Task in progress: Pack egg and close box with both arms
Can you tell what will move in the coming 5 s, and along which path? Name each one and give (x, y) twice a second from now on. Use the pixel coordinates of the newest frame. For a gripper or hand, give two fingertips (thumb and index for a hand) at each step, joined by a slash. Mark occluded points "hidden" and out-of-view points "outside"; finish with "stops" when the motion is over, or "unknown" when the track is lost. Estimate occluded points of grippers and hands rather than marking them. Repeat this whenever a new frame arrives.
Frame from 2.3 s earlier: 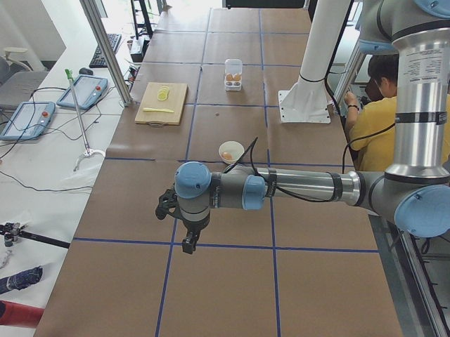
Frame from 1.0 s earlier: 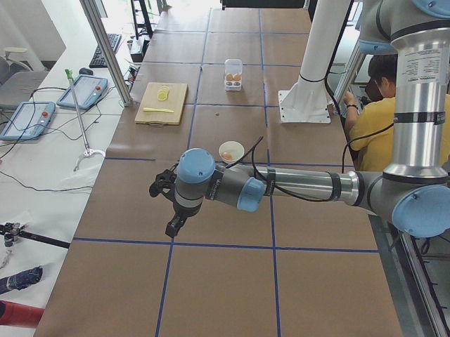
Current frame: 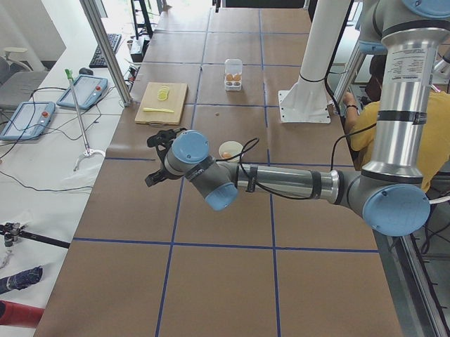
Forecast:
robot's left gripper: (157, 176)/(179, 166) (183, 149)/(201, 137) (201, 142)/(215, 131) (212, 147)/(223, 138) (220, 152)/(230, 145) (222, 154)/(231, 147) stops

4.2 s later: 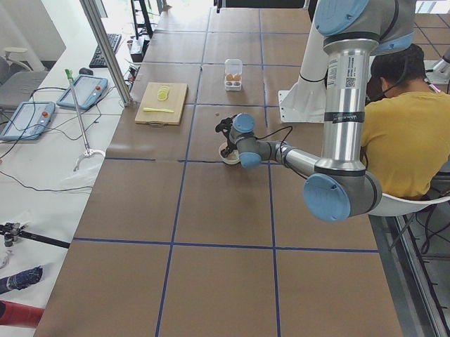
brown egg: (226, 155) (225, 154) (224, 152) (221, 143) (218, 132) (214, 107) (220, 96) (225, 86) (229, 79) stops
robot's left gripper: (226, 155)/(235, 148) (224, 155)/(233, 148) (225, 154)/(233, 148) (225, 150)/(232, 145) (220, 137)/(228, 133) (216, 105)/(225, 103) (215, 82)/(223, 80) (224, 79)/(232, 77) (230, 76)/(237, 74) stops

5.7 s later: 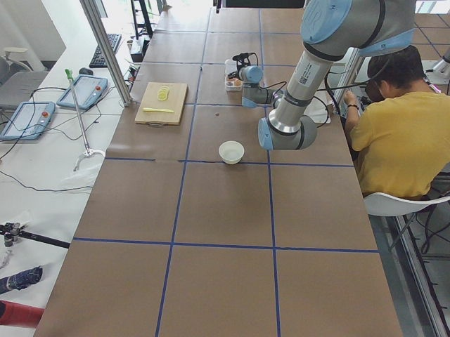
human hand: (353, 94)/(348, 91) (354, 94)/(349, 91) (354, 95)/(349, 92) (355, 95)/(350, 92) outside outside (358, 97)/(353, 94) stops
robot's left gripper: (230, 75)/(240, 72) (226, 71)/(240, 67) (218, 71)/(232, 66) (198, 90)/(213, 85) (165, 117)/(184, 113) (138, 174)/(158, 164) (162, 242)/(178, 222) (196, 255)/(205, 230) (195, 250)/(203, 225) (183, 255)/(193, 229) (179, 253)/(190, 228)

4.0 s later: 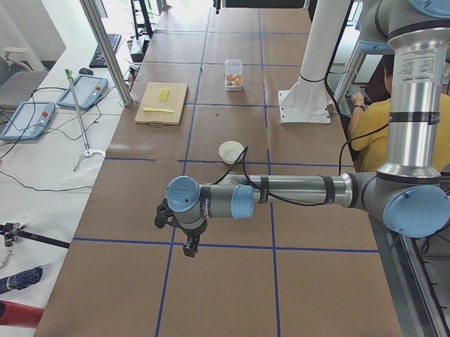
robot's left gripper: (195, 250)/(203, 225) (183, 255)/(193, 229) (179, 253)/(190, 228) (178, 252)/(189, 227) (178, 251)/(189, 226) (177, 250)/(188, 225) (177, 250)/(188, 225) (177, 250)/(188, 225) (177, 249)/(188, 225) (180, 252)/(191, 227) (184, 254)/(194, 229)
robot's right gripper: (217, 15)/(215, 8) (217, 15)/(215, 8) (217, 14)/(215, 8) (219, 19)/(218, 18) (226, 31)/(226, 31) (229, 49)/(229, 49) (233, 66)/(233, 66) (233, 66)/(233, 66) (229, 61)/(229, 61) (225, 49)/(225, 49) (224, 26)/(224, 26)

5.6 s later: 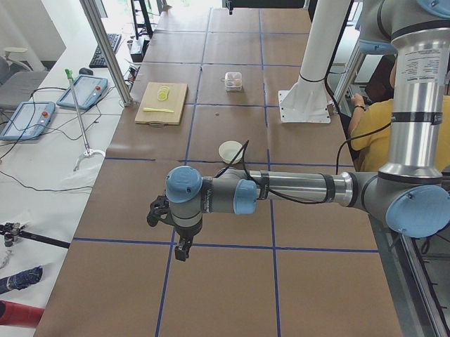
robot's right gripper: (230, 15)/(229, 10) (236, 11)/(236, 4) (235, 11)/(235, 4) (232, 8)/(233, 1) stops

